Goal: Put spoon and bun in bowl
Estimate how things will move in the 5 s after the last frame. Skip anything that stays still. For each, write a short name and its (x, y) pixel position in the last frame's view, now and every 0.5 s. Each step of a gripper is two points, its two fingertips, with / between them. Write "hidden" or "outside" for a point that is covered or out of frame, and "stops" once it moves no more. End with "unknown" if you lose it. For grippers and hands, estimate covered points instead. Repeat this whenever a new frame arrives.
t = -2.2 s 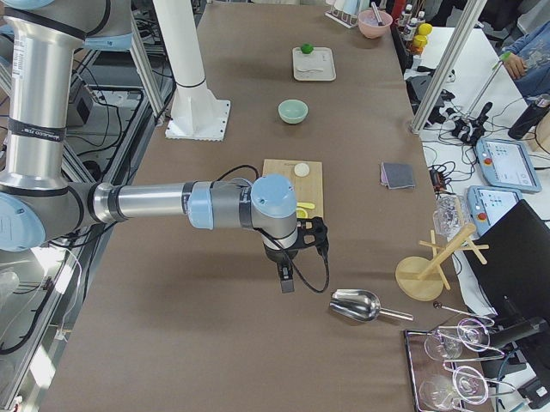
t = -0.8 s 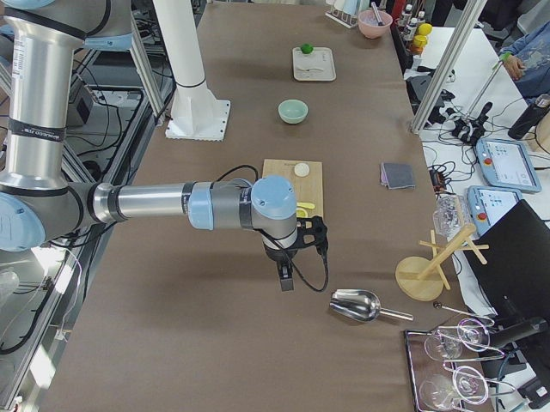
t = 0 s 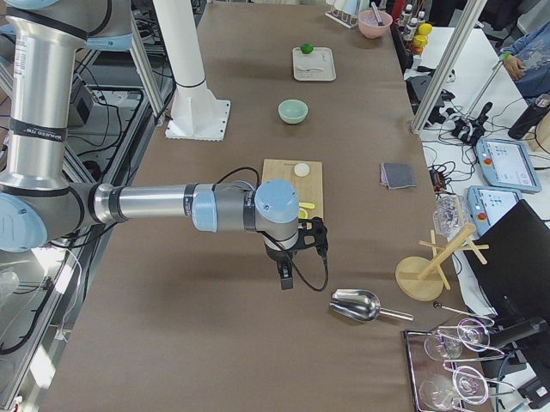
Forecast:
left gripper: (287, 289)/(287, 281) (293, 278)/(292, 269) (297, 259)/(296, 251) (297, 226)/(297, 218) (298, 193)/(298, 185) (298, 168)/(298, 161) stops
right gripper: outside outside outside outside outside (320, 50)/(320, 46) (317, 61)/(317, 57) (313, 70)/(314, 66) (313, 72)/(314, 68) (316, 72)/(317, 68) (315, 79)/(315, 75)

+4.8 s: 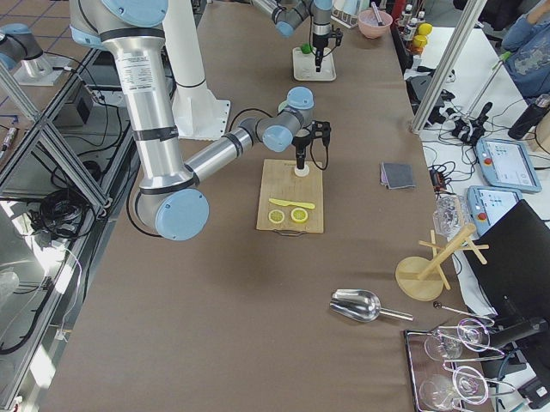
white round bun: (302, 170) (302, 170) (302, 170) (302, 165) (303, 159) (304, 152) (298, 125) (291, 109) stops
white spoon: (309, 70) (304, 86) (299, 103) hidden hidden hidden (302, 112) stops
left gripper: (300, 169)/(301, 161) (302, 171)/(302, 164) (304, 174)/(304, 166) (304, 169)/(304, 161) (305, 162)/(305, 155) (305, 154)/(305, 148) (299, 126)/(299, 121) (295, 110)/(295, 105) (296, 118)/(296, 112) (311, 160)/(311, 153) (326, 202)/(325, 194)
right gripper: (318, 72)/(318, 69) (313, 86)/(313, 83) (307, 100)/(307, 97) (308, 101)/(308, 98) (311, 99)/(311, 95) (314, 96)/(314, 92) (320, 78)/(320, 74) (323, 61)/(323, 57) (324, 52)/(324, 48) (322, 34)/(322, 31) (321, 17)/(321, 14)

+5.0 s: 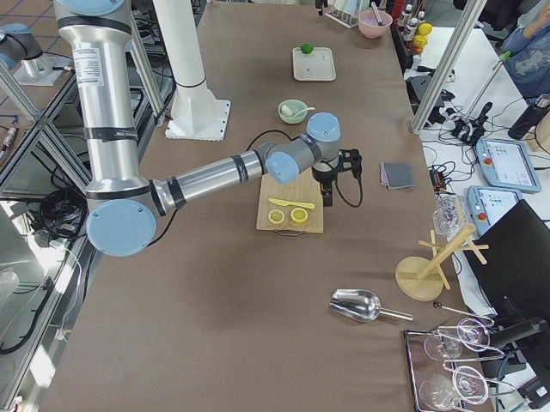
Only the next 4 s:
left gripper: (327, 206)/(327, 198) (325, 246)/(325, 238) (323, 286)/(322, 277) (323, 305)/(322, 296) (325, 301)/(324, 293) (327, 298)/(326, 289) stops

